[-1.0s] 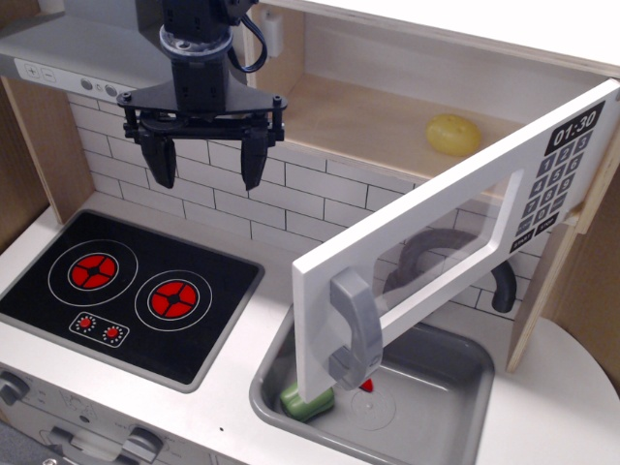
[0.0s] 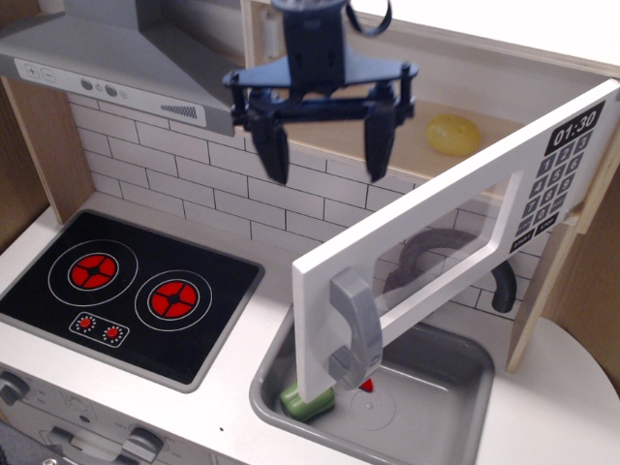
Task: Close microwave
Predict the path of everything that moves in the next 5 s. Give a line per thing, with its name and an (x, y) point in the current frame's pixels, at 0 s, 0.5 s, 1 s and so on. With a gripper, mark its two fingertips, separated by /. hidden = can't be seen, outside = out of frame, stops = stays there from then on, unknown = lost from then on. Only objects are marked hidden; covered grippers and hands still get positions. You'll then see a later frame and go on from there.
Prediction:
white microwave door: (455, 231) (455, 231) (455, 231) (454, 229) (446, 220) (432, 178) (418, 136) (423, 119) (427, 108) stops
black robot gripper: (281, 183)/(376, 180) (372, 206)/(489, 207) (463, 262)/(598, 272) (441, 329)/(555, 332) (394, 347)/(489, 356) (352, 279)/(439, 285) (309, 210)/(389, 214) (291, 167)/(368, 170) (290, 142)/(363, 145) stops

